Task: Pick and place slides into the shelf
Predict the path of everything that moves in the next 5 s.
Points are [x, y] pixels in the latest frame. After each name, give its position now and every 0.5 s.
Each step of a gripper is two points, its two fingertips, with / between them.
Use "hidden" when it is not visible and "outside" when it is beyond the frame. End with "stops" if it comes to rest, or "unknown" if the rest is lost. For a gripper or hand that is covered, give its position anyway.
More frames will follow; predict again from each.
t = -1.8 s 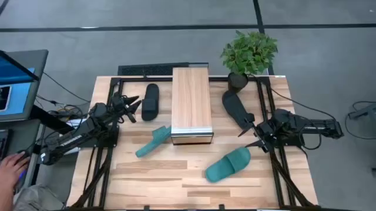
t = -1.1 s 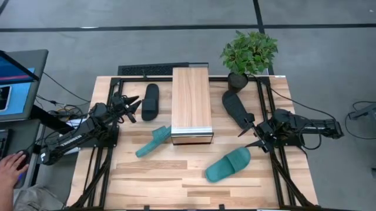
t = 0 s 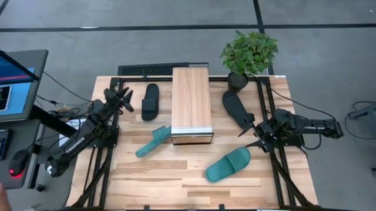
robot's left gripper: [130, 88]/[134, 90] [127, 86]/[131, 88] [127, 86]/[131, 88] [127, 86]/[131, 88] [127, 86]/[131, 87] [125, 84]/[129, 86] [132, 96]/[133, 101] [136, 111]/[134, 115] [139, 106]/[138, 110] [137, 101]/[138, 106] [131, 104]/[131, 110]

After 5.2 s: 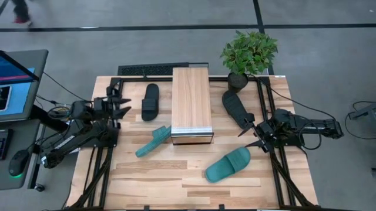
robot's right gripper: [244, 146]/[238, 137] [249, 143]/[242, 133] [250, 140]/[244, 130] [257, 142]/[249, 132] [254, 122]/[247, 115] [244, 119]/[245, 114] [246, 130]/[249, 128] [246, 142]/[250, 138] [244, 149]/[249, 144] [245, 156]/[249, 150] [245, 156]/[249, 150]

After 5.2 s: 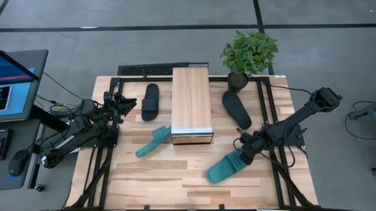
teal slide sandal: [228, 165] [227, 165] [227, 165] [225, 164] [222, 162] [214, 146] [204, 133] [194, 121] [192, 116] [194, 120] [196, 124]
robot's right gripper: [246, 154]/[247, 152] [244, 155]/[244, 155] [244, 158]/[244, 158] [246, 149]/[246, 149] [243, 144]/[243, 144] [237, 131]/[237, 131] [231, 113]/[231, 113] [219, 106]/[219, 106] [217, 105]/[217, 105] [219, 111]/[219, 111] [221, 115]/[221, 115]

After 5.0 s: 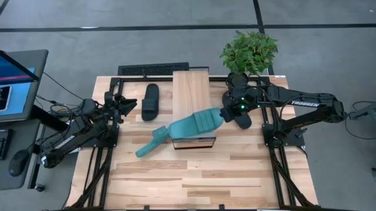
teal slide sandal: [196, 124] [197, 124] [197, 126] [195, 129] [195, 132] stops
robot's right gripper: [221, 115]/[221, 115] [222, 115]/[222, 115] [222, 118]/[222, 118] [221, 125]/[221, 125] [221, 128]/[221, 128] [220, 129]/[223, 127] [218, 128]/[224, 123] [224, 111]/[230, 105] [240, 103]/[246, 94] [246, 112]/[252, 102] [246, 122]/[250, 111]

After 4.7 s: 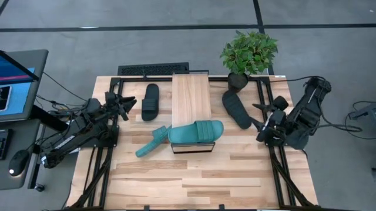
robot's left gripper: [136, 97]/[137, 100] [135, 101]/[135, 106] [131, 120]/[127, 125] [129, 120]/[127, 124] [150, 130]/[148, 135] [156, 133]/[156, 138] [147, 149]/[147, 154] [135, 149]/[137, 152] [137, 149]/[139, 153] [136, 148]/[137, 152] [135, 150]/[136, 153]
robot's right gripper: [247, 115]/[252, 105] [246, 124]/[249, 112] [246, 126]/[249, 114] [246, 124]/[250, 112] [248, 118]/[252, 107] [246, 124]/[249, 112] [245, 128]/[247, 117] [245, 128]/[247, 117] [245, 130]/[247, 119] [246, 133]/[246, 122] [246, 133]/[246, 122]

